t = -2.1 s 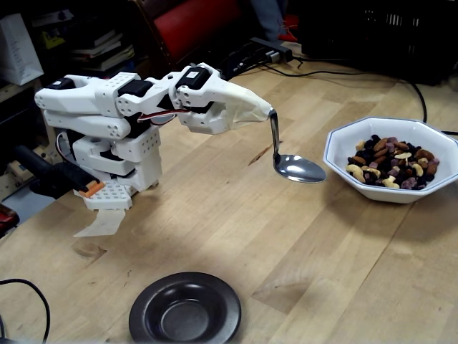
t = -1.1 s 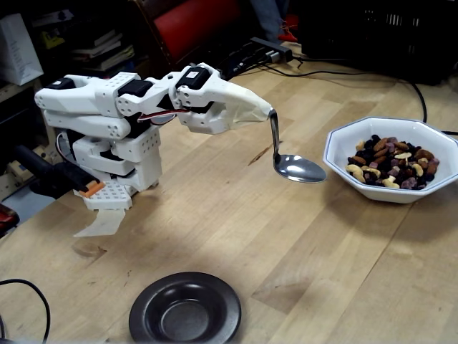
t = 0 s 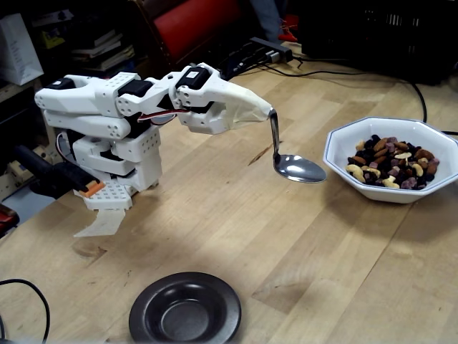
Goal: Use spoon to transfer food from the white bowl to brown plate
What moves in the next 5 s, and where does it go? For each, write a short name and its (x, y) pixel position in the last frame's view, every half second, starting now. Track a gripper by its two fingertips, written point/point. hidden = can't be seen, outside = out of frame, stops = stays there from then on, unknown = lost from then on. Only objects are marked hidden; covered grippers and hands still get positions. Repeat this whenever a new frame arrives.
bent metal spoon: (291, 158) (291, 158) (291, 158) (287, 182) (287, 196) (290, 196) (308, 204) (335, 156) (336, 138) (354, 130) (370, 137)
gripper: (266, 108)/(265, 107) (266, 108)/(265, 107) (266, 108)/(265, 107) (268, 118)/(268, 117) (275, 146)/(275, 146) (280, 141)/(280, 140) (298, 150)/(297, 150) (313, 107)/(313, 106) (317, 79)/(317, 78) (329, 96)/(329, 95) (363, 92)/(363, 91)

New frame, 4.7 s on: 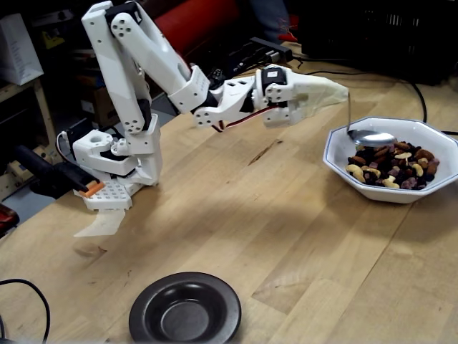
bent metal spoon: (365, 130) (373, 142) (377, 153) (376, 163) (380, 175) (388, 174) (389, 173) (389, 173) (382, 158) (379, 152) (379, 152)
small portion of cashews and raisins: (386, 178) (386, 178) (386, 178) (386, 178) (390, 178) (395, 177) (396, 176) (396, 176) (389, 163) (386, 156) (385, 153)
gripper: (347, 82)/(347, 81) (364, 99)/(364, 98) (365, 100)/(364, 99) (365, 101)/(365, 100) (365, 139)/(365, 138) (373, 138)/(373, 137) (372, 134)/(372, 133) (372, 133)/(372, 132) (362, 115)/(362, 114) (361, 113)/(362, 113) (370, 103)/(370, 102)

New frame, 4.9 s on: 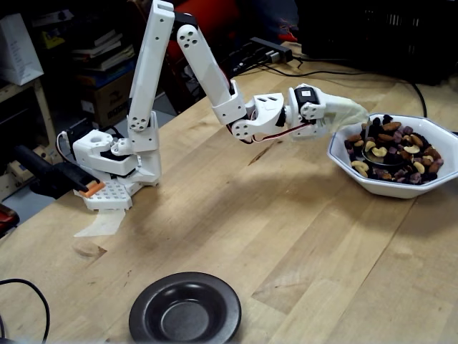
bent metal spoon: (379, 151) (379, 153) (377, 135) (378, 123) (383, 122) (387, 125) (387, 151) (379, 180) (346, 203) (314, 226) (280, 250)
small portion of cashews and raisins: (384, 152) (386, 156) (384, 139) (385, 129) (392, 129) (397, 135) (396, 160) (389, 189) (357, 214) (325, 239) (290, 265)
gripper: (368, 101)/(368, 100) (373, 108)/(374, 107) (365, 108)/(365, 108) (365, 73)/(365, 73) (366, 76)/(366, 75) (372, 73)/(372, 72) (374, 97)/(374, 96) (367, 124)/(367, 123) (326, 157)/(325, 156) (299, 162)/(298, 161) (260, 187)/(259, 186)

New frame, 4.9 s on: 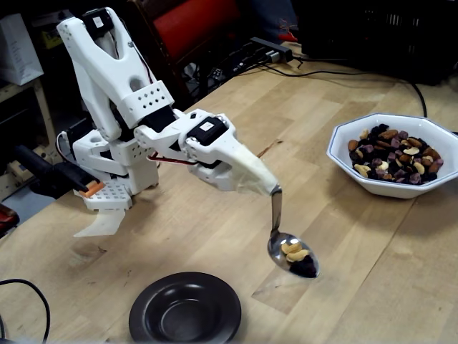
bent metal spoon: (288, 245) (245, 272) (209, 292) (193, 269) (186, 259) (165, 264) (161, 266) (164, 280) (166, 298) (163, 302) (178, 297)
small portion of cashews and raisins: (299, 259) (254, 288) (216, 307) (201, 287) (192, 277) (170, 282) (166, 284) (168, 298) (169, 313) (164, 318) (182, 314)
gripper: (270, 180)/(270, 179) (225, 205)/(225, 204) (195, 236)/(195, 235) (171, 198)/(170, 197) (168, 191)/(167, 190) (147, 198)/(146, 196) (147, 198)/(146, 196) (152, 222)/(152, 221) (158, 245)/(157, 244) (158, 247)/(158, 246) (194, 234)/(193, 233)

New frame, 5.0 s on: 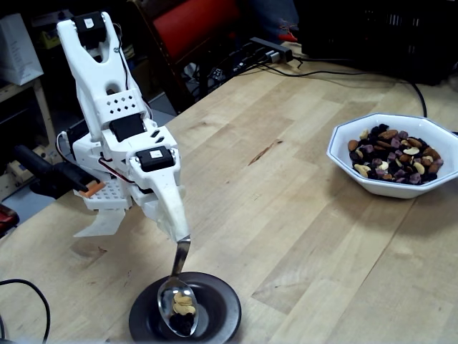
bent metal spoon: (178, 297) (170, 298) (167, 298) (163, 298) (158, 297) (164, 294) (172, 292) (185, 291) (212, 283) (234, 264) (270, 239)
gripper: (194, 234)/(193, 233) (194, 235)/(194, 233) (193, 235)/(193, 234) (193, 235)/(193, 234) (191, 235)/(192, 234) (193, 234)/(194, 233) (206, 228)/(207, 227) (208, 228)/(209, 227) (212, 226)/(212, 225) (220, 189)/(219, 188) (289, 149)/(288, 148)

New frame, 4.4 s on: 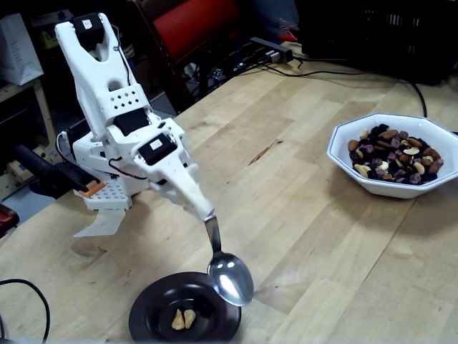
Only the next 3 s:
bent metal spoon: (227, 269) (263, 244) (298, 219) (334, 194) (281, 135) (254, 122) (265, 150)
gripper: (215, 206)/(214, 205) (275, 161)/(275, 160) (327, 135)/(327, 134) (323, 131)/(322, 130) (263, 69)/(262, 67) (227, 85)/(226, 84) (245, 106)/(245, 105)

